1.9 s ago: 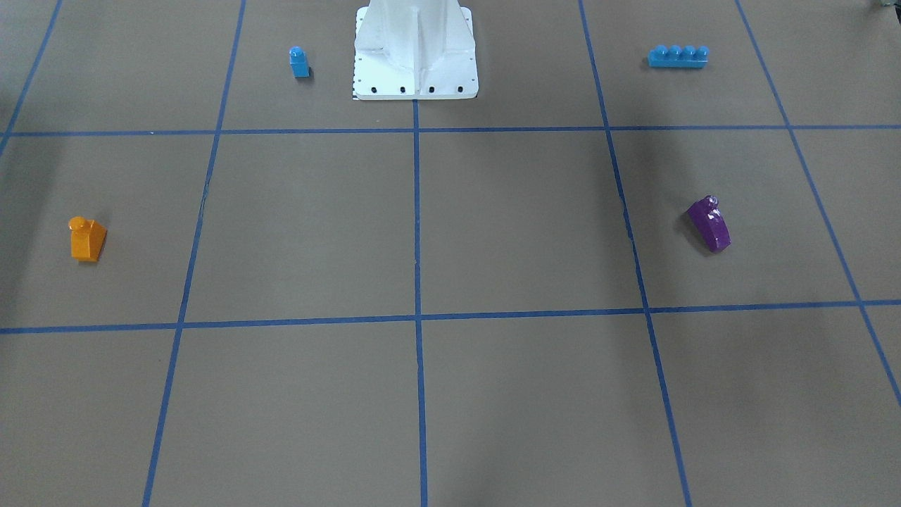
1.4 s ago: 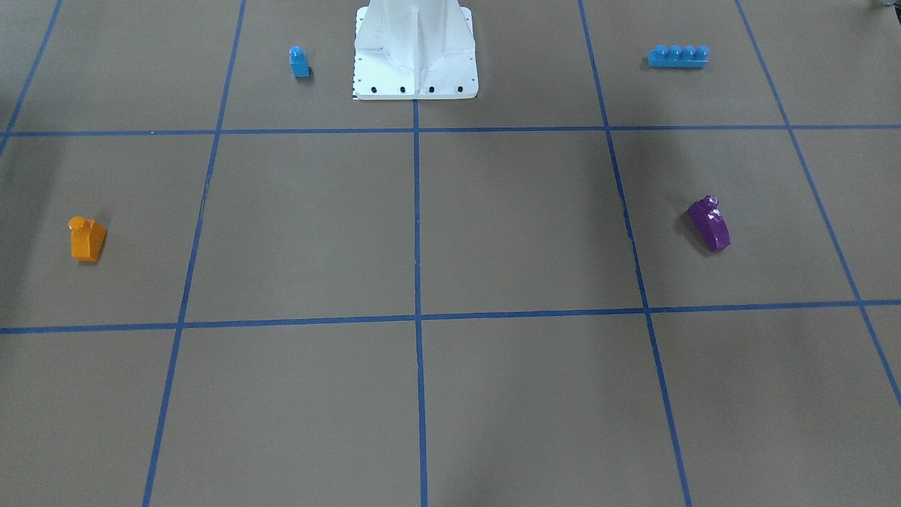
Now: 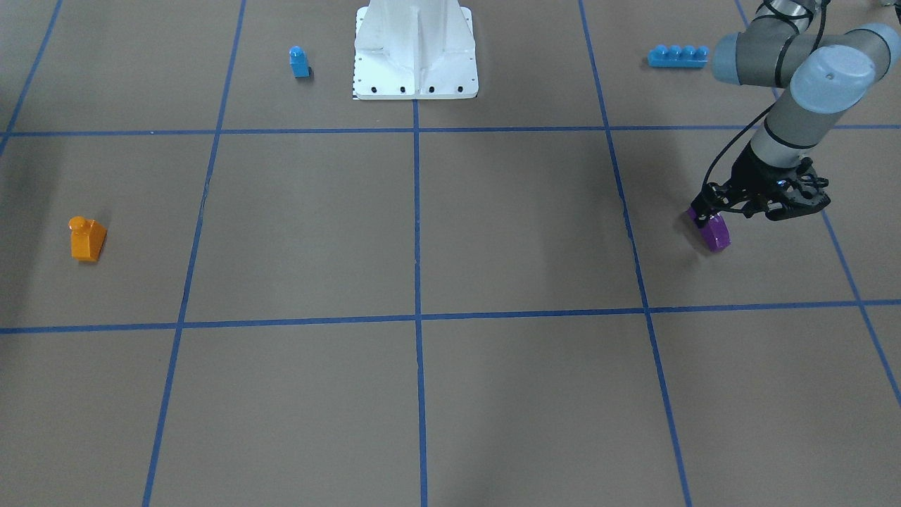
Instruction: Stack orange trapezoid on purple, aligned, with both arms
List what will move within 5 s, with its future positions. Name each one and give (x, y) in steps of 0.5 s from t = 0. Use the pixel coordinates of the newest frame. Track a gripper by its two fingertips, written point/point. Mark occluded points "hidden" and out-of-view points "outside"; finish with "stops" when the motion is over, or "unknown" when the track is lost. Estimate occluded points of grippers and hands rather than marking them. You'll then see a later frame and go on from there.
purple trapezoid block: (710, 224) (710, 224) (708, 224) (704, 223) (599, 237) (494, 252) (455, 262) (432, 270) (411, 277) stops
robot's left gripper: (741, 218)/(697, 227) (736, 208)/(694, 216) (723, 208)/(686, 215) (699, 210)/(683, 213) (639, 227)/(622, 226) (509, 237)/(489, 233) (431, 264)/(413, 257) (427, 271)/(410, 264) (427, 266)/(406, 259) (453, 284)/(404, 269) (475, 293)/(421, 279)
robot's right gripper: outside outside outside outside outside outside outside outside (7, 230)/outside (51, 226)/outside (95, 230)/(40, 231)

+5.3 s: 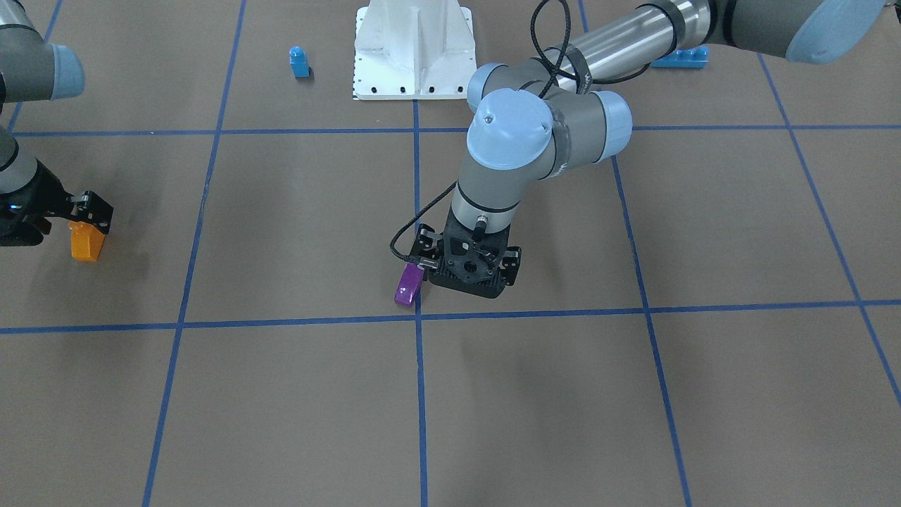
orange trapezoid block: (87, 239) (88, 239) (97, 238) (120, 232) (229, 238) (338, 244) (373, 248) (391, 252) (409, 256) stops
robot's left gripper: (480, 292)/(425, 278) (483, 293)/(427, 279) (489, 294)/(433, 280) (568, 296)/(508, 279) (741, 282)/(679, 262) (859, 264)/(794, 243) (873, 259)/(807, 238) stops
robot's right gripper: (108, 231)/(54, 231) (109, 238)/(60, 239) (107, 233)/(88, 234) (136, 229)/(117, 231) (242, 239)/(222, 239) (358, 240)/(338, 236) (409, 254)/(390, 247) (424, 263)/(406, 256) stops

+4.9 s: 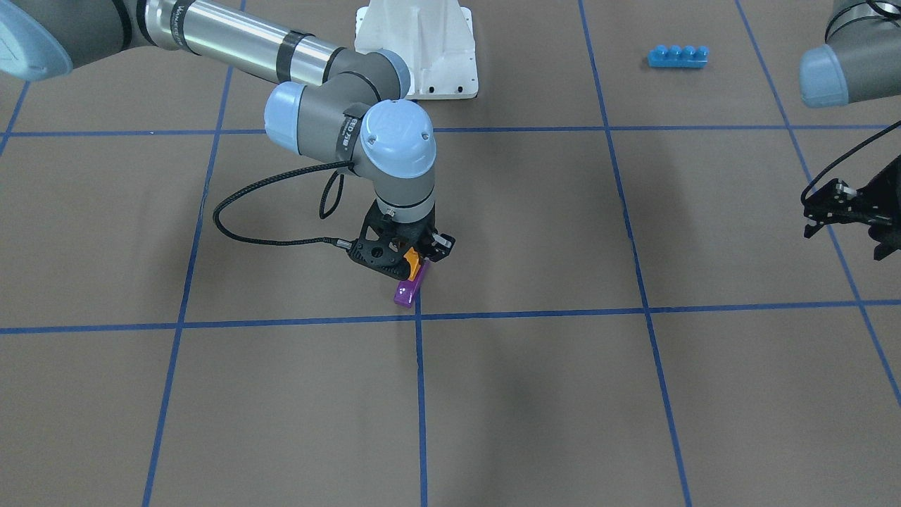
robot's left gripper: (872, 257)/(808, 236) (872, 257)/(808, 236) (873, 257)/(808, 236) (873, 257)/(808, 236) (872, 257)/(808, 236) (877, 258)/(813, 235) outside/(880, 223) outside outside outside outside
robot's right gripper: (424, 262)/(407, 255) (423, 263)/(406, 256) (426, 263)/(408, 256) (427, 264)/(410, 258) (435, 268)/(408, 258) (445, 259)/(393, 243) (306, 249)/(250, 242) (107, 253)/(46, 255) outside outside outside

